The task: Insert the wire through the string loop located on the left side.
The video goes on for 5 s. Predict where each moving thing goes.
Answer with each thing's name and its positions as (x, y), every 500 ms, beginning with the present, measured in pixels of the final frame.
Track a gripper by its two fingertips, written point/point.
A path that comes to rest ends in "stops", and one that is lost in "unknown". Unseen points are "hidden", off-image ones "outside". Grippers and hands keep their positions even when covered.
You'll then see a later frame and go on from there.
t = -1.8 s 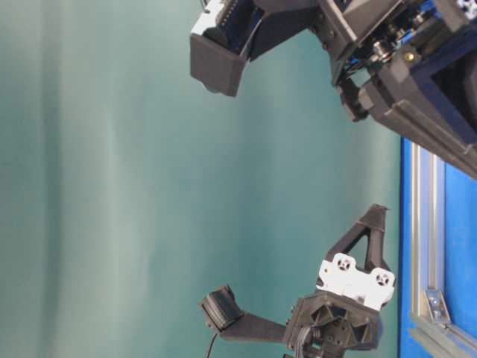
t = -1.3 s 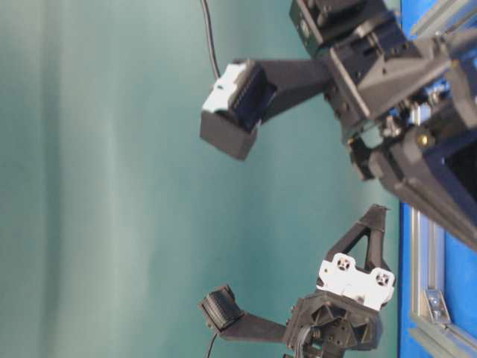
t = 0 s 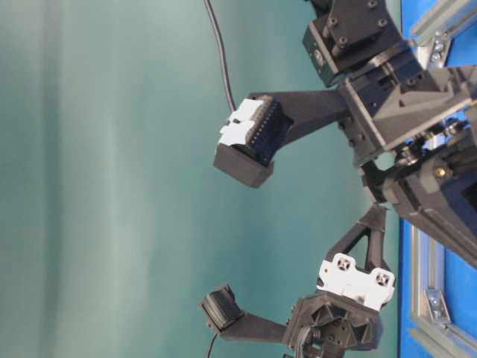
left gripper: (376, 204)/(384, 207) (377, 205)/(384, 207) (377, 205)/(385, 207) (377, 205)/(385, 207) (377, 205)/(385, 207) (377, 205)/(385, 207) (381, 212)/(389, 214) (374, 264)/(382, 266) outside outside outside

